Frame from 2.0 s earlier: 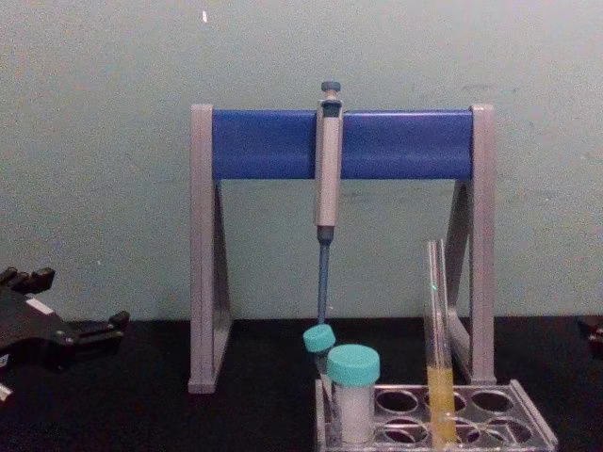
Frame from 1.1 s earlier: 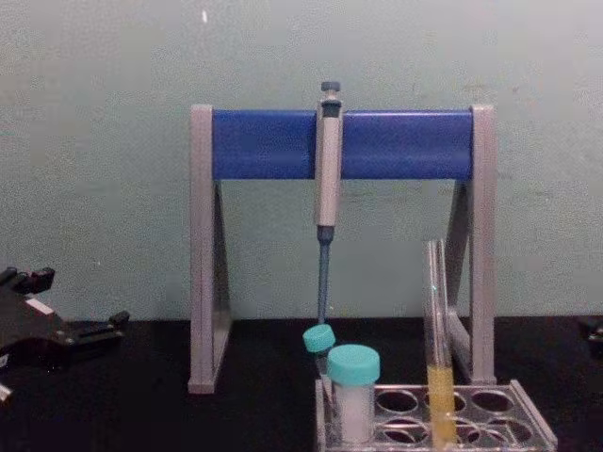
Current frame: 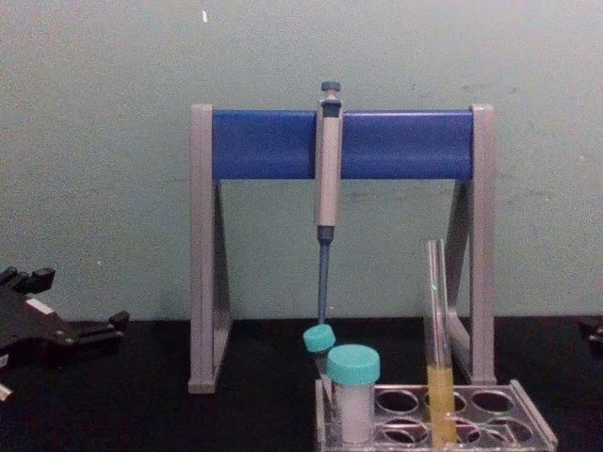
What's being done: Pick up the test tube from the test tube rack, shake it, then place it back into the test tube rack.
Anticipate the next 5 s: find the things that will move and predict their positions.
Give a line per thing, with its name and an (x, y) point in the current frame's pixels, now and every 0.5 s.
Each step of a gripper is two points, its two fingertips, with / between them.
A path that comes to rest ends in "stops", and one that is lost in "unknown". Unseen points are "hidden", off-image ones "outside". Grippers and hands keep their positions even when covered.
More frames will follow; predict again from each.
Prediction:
robot's right gripper: (584, 323)/outside (584, 323)/outside (584, 323)/outside (560, 320)/outside (507, 317)/(567, 289) (462, 320)/(512, 297) (420, 321)/(467, 304) (396, 320)/(441, 304) (387, 319)/(433, 302) (392, 317)/(427, 304) (406, 313)/(419, 308)

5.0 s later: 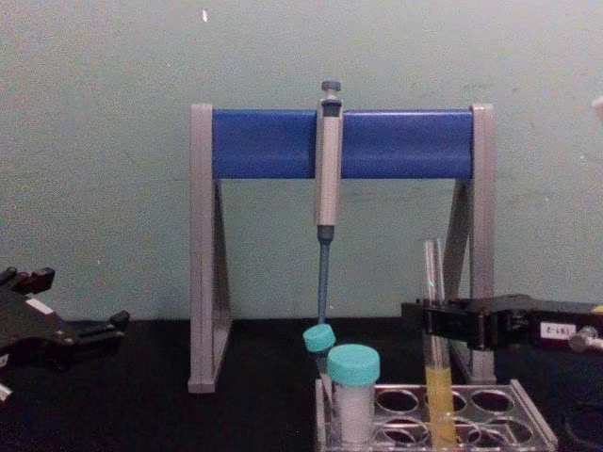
glass test tube with yellow liquid: (437, 355) (436, 355) (440, 333) (446, 295) (451, 250) (458, 244) (477, 265) (441, 257) (445, 234) (458, 226) (472, 236)
robot's right gripper: (406, 313)/(419, 308) (408, 313)/(419, 309) (408, 303)/(418, 297) (420, 245)/(431, 239) (424, 206)/(436, 200) (435, 196)/(447, 190) (479, 212)/(491, 206) (412, 213)/(424, 207) (422, 185)/(435, 181) (435, 184)/(447, 179) (471, 189)/(484, 184)

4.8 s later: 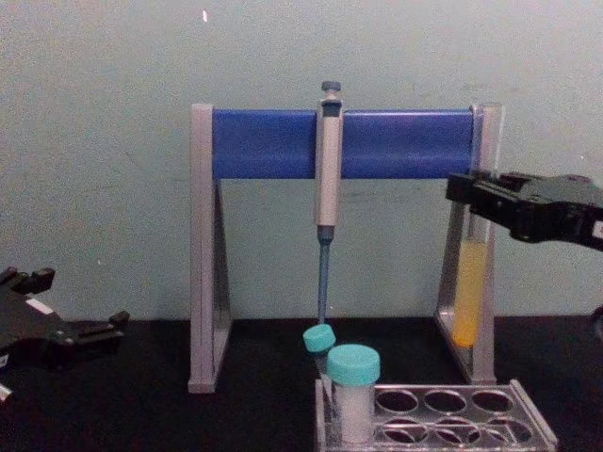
glass test tube with yellow liquid: (476, 226) (466, 250) (436, 241) (434, 223) (451, 218) (462, 215) (492, 243) (450, 248) (427, 236) (438, 230) (438, 230)
robot's right gripper: (453, 182)/(465, 177) (466, 209)/(479, 202) (401, 196)/(413, 190) (415, 178)/(427, 174) (428, 174)/(440, 170) (439, 172)/(452, 168) (481, 191)/(494, 185) (407, 205)/(420, 200) (408, 186)/(420, 182) (417, 186)/(430, 182) (416, 186)/(429, 182)

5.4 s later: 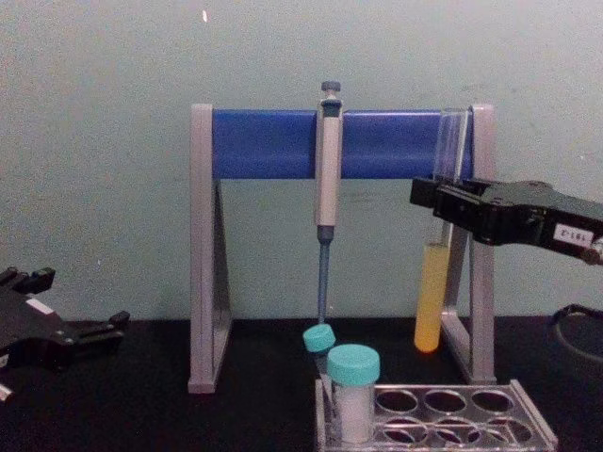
glass test tube with yellow liquid: (439, 231) (442, 227) (456, 248) (463, 275) (459, 281) (455, 301) (453, 324) (451, 344) (450, 352) (449, 359) (439, 358)
robot's right gripper: (418, 187)/(431, 182) (421, 182)/(433, 178) (431, 199)/(443, 193) (438, 228)/(450, 222) (434, 235)/(446, 228) (431, 255)/(443, 249) (431, 278)/(443, 272) (429, 298)/(441, 292) (428, 310)/(440, 304) (425, 316)/(437, 310) (419, 318)/(439, 307)

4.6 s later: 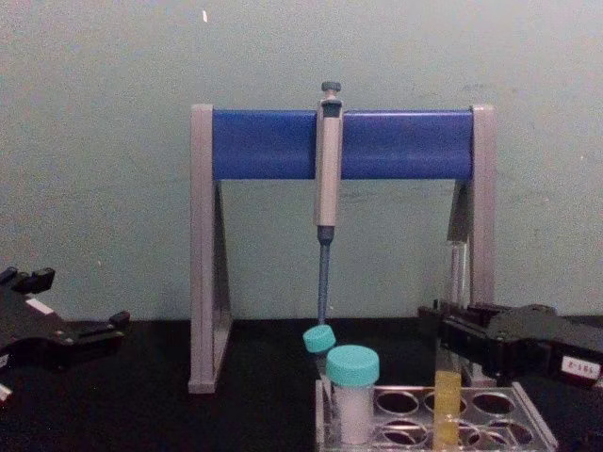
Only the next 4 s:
robot's right gripper: (425, 316)/(437, 310) (416, 319)/(441, 306) (405, 325)/(452, 301) (410, 326)/(460, 299) (503, 311)/(558, 285) (558, 349)/outside (550, 412)/outside (544, 424)/outside (544, 422)/outside

